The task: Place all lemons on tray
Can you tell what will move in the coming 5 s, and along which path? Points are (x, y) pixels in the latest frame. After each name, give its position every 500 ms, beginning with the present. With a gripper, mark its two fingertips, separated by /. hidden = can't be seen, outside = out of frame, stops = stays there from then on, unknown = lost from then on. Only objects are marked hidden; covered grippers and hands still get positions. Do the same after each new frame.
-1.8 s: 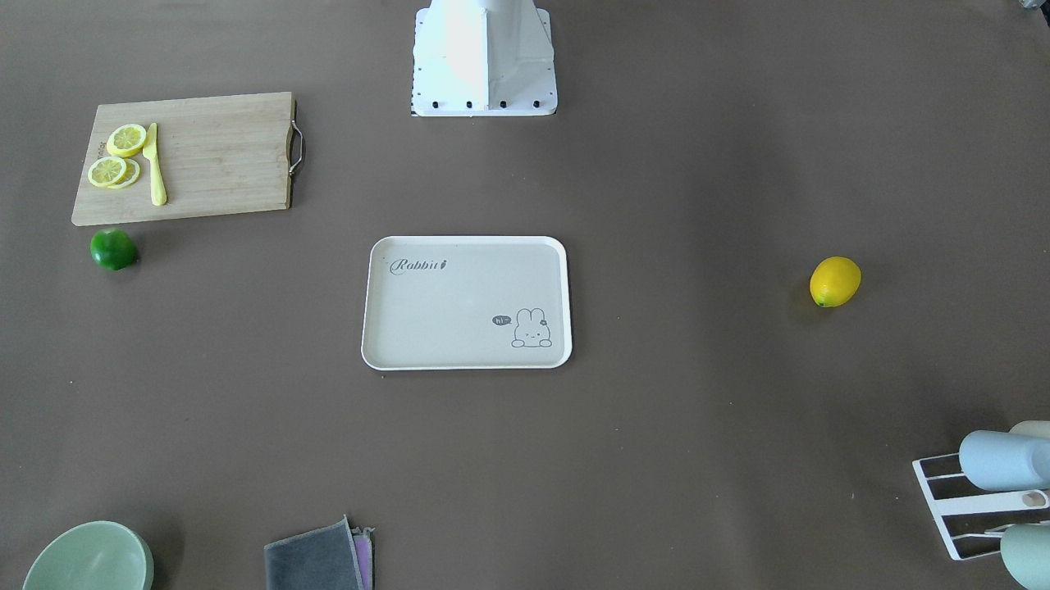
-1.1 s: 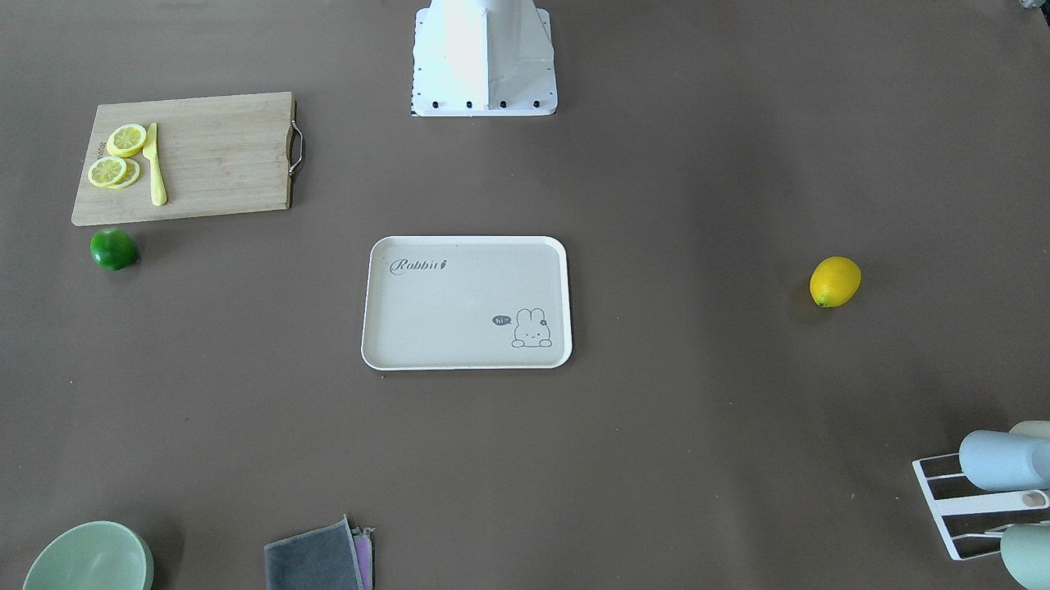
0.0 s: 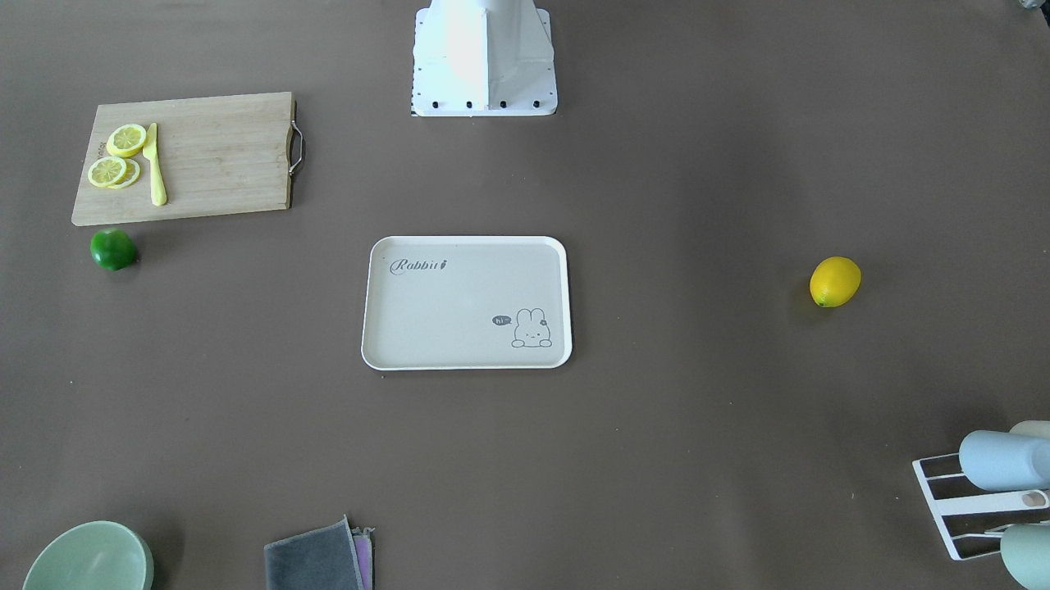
green lime: (113, 249) (113, 249) (113, 249) (113, 249) (113, 249) (113, 249) (114, 250) (116, 249) (125, 233) (147, 234) (180, 240)
robot's left gripper: outside outside outside/(1011, 249) (1048, 269)/(985, 256) (1048, 271)/(984, 258) (1047, 271)/(983, 257) (1029, 271)/(966, 257) (1001, 272)/(940, 257) (962, 292)/(898, 273) (896, 300)/(839, 268) (859, 311)/(810, 278)
robot's right gripper: outside outside outside (30, 239)/outside (110, 250)/(47, 270) (136, 250)/(77, 269) (143, 246)/(85, 264) (140, 248)/(104, 260) (149, 232)/(116, 244) (170, 231)/(138, 243) (208, 242)/(175, 253)

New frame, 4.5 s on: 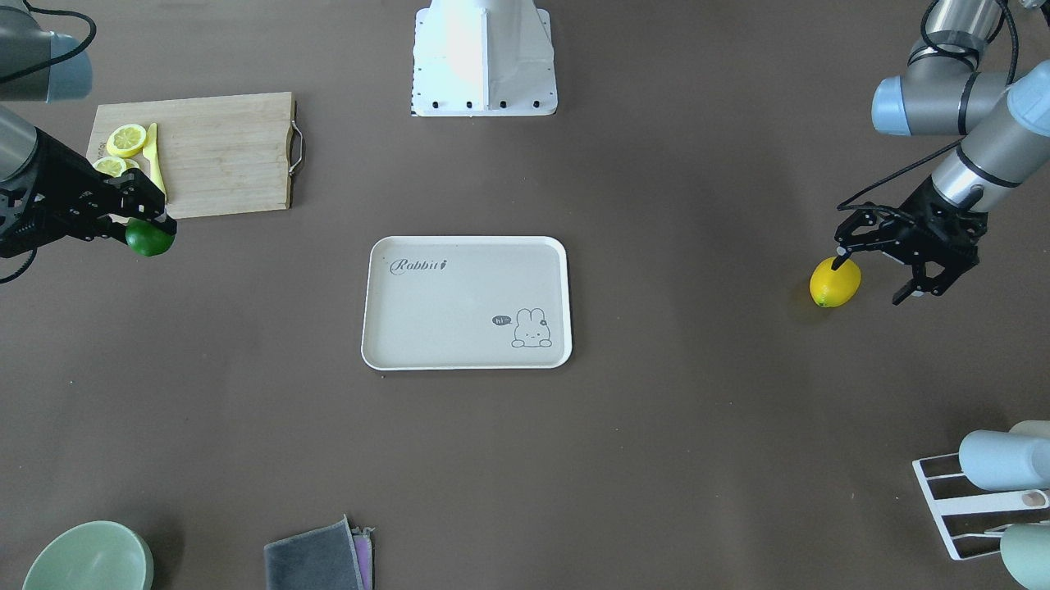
green lime: (149, 234) (182, 240) (216, 246) (256, 257) (304, 273) (351, 288) (392, 288) (410, 296) (417, 306) stops
yellow lemon: (835, 282) (830, 278) (824, 274) (764, 272) (652, 271) (545, 271) (521, 283) (514, 287) (513, 287) (510, 291) (506, 294)
robot's left gripper: (892, 301)/(836, 269) (858, 311)/(809, 277) (853, 306)/(809, 276) (797, 285)/(765, 261) (698, 303)/(662, 281) (559, 289)/(520, 272) (530, 302)/(491, 288) (528, 302)/(489, 289) (530, 303)/(490, 290) (545, 311)/(489, 291) (622, 347)/(562, 323)
robot's right gripper: (174, 232)/(141, 244) (210, 243)/(176, 254) (239, 249)/(205, 258) (279, 249)/(244, 257) (331, 264)/(296, 270) (376, 292)/(341, 295) (423, 293)/(388, 296) (431, 303)/(398, 305) (449, 310)/(405, 312) (453, 312)/(394, 316) (347, 319)/(282, 326)

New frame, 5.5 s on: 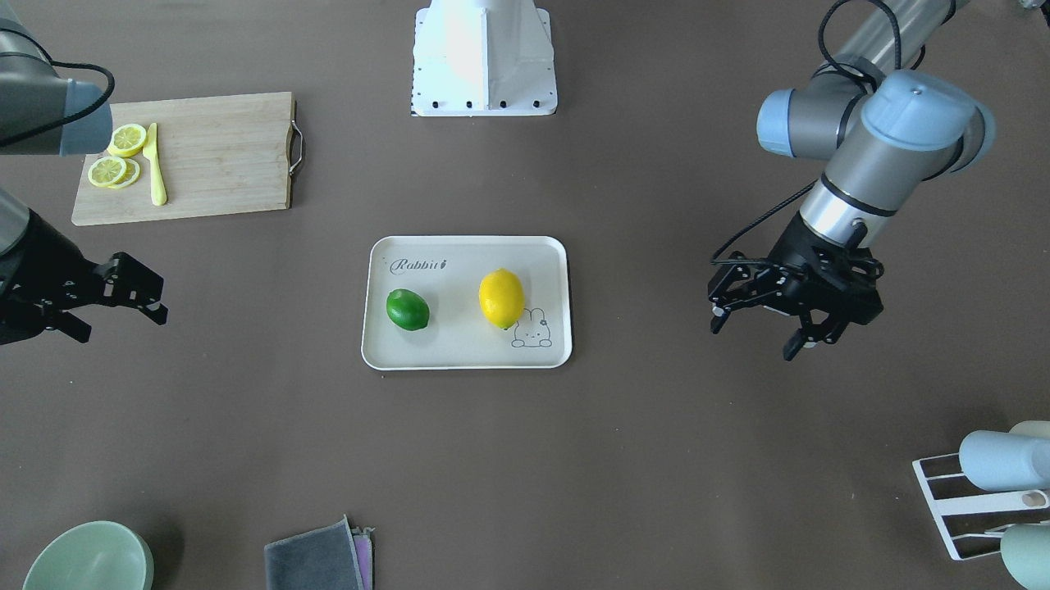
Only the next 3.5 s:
robot's left gripper: (787, 356)/(721, 331) (954, 343)/(881, 324) outside/(1029, 271) outside outside stops
robot's right gripper: (162, 322)/(90, 339) (28, 339)/outside outside outside outside outside outside outside

